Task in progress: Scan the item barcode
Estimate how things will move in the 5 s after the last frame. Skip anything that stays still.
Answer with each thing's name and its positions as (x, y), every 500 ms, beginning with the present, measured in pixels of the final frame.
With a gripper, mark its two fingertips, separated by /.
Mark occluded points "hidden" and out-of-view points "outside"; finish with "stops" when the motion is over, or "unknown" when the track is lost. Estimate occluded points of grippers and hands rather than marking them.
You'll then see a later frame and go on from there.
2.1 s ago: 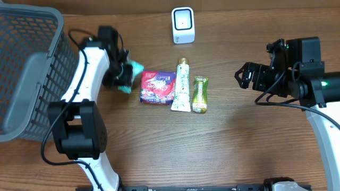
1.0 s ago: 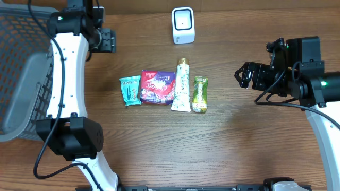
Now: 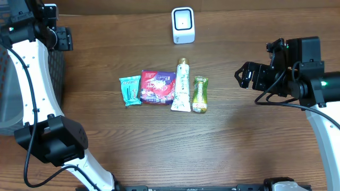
green snack pouch: (200, 94) (200, 94) (200, 94) (200, 94) (200, 94) (200, 94) (200, 94) (201, 93) (199, 77) (195, 55) (191, 50)
robot's left gripper: (49, 42)/(70, 41) (58, 48)/(79, 44) (58, 69)/(78, 63) (62, 53)/(94, 50) (66, 51)/(100, 46) (74, 52)/(105, 47) stops
robot's right gripper: (236, 75)/(261, 81) (236, 75)/(261, 81) (236, 75)/(261, 80) (219, 76)/(241, 80) (200, 89)/(220, 93) (194, 92)/(213, 96) (195, 98)/(212, 102) (198, 101)/(205, 103) (197, 102)/(199, 103) (194, 65)/(194, 65) (193, 52)/(193, 52)

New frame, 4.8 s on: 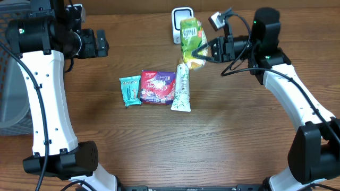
green snack pouch: (193, 44) (189, 60) hidden (189, 5) (189, 10) (190, 10) (192, 14) (192, 13) (182, 10) (229, 60) (253, 84)
robot's right gripper: (193, 54)/(192, 54) (186, 68)/(187, 69) (216, 24)/(218, 24) (198, 11)/(199, 10) (196, 21)/(197, 20) (197, 16)/(198, 15) (198, 22)/(199, 21) (199, 21)/(200, 20) (187, 26)/(188, 25) (227, 69)/(228, 70) (251, 92)/(253, 92)

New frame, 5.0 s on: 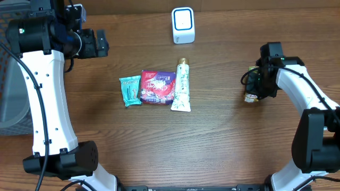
green snack pouch: (253, 84) (285, 93) stops
white tube with gold cap: (182, 86) (182, 86) (182, 86) (182, 86) (182, 86) (181, 86) (185, 89) (187, 92) (186, 96) (187, 99) (188, 99)
robot's right gripper: (251, 92)/(253, 92) (279, 96)/(280, 98) (266, 79)/(278, 91) (206, 68)/(223, 73) (181, 87)/(193, 87) (179, 94)/(187, 94) (183, 95)/(185, 95) (186, 99)/(186, 99) (190, 92)/(190, 92) (193, 106)/(203, 110) (186, 93)/(204, 89)

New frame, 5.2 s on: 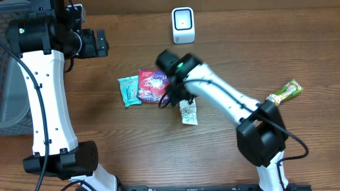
white tube with gold cap: (188, 99) (188, 99) (188, 99) (189, 98) (187, 91) (198, 95) (202, 96) (202, 96) (201, 96) (201, 81) (201, 65)
robot's right gripper: (177, 101)/(195, 94) (177, 110)/(197, 101) (182, 111)/(199, 102) (192, 106)/(193, 105) (183, 98)/(184, 98) (196, 103)/(203, 105) (203, 92)/(215, 95) (202, 97)/(214, 100) (201, 98)/(204, 99) (200, 91)/(201, 91) (203, 61)/(203, 61)

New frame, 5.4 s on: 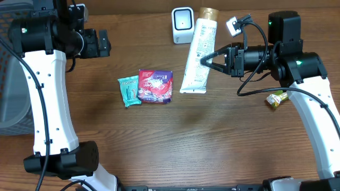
white tube with gold cap: (201, 52) (203, 35) (205, 19) (203, 17) (201, 14) (199, 13) (199, 11) (201, 15) (213, 27) (246, 40) (267, 65)
robot's right gripper: (202, 61)/(202, 61) (212, 42)/(212, 41) (206, 28)/(206, 28) (207, 13)/(207, 13) (205, 20)/(205, 20) (205, 18)/(205, 18) (204, 18)/(204, 18) (206, 21)/(206, 21) (190, 38)/(190, 38) (269, 57)/(269, 57) (275, 72)/(275, 72)

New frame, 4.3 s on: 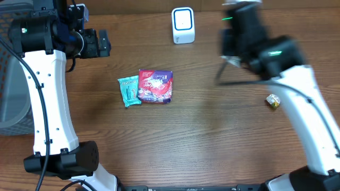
white tube with gold cap: (237, 31) (258, 55) (279, 79) (278, 82) stops
red and purple packet: (155, 86) (155, 86) (155, 86) (155, 86) (155, 86) (155, 86) (155, 86) (156, 87) (169, 89) (202, 93) (205, 93)
robot's right gripper: (236, 38)/(236, 38) (269, 69)/(269, 69) (277, 78)/(277, 78) (272, 75)/(281, 86) (228, 45)/(249, 60) (158, 67)/(181, 69) (160, 86)/(177, 89) (165, 90)/(169, 91) (184, 91)/(184, 91) (224, 95)/(224, 95) (218, 96)/(219, 96)

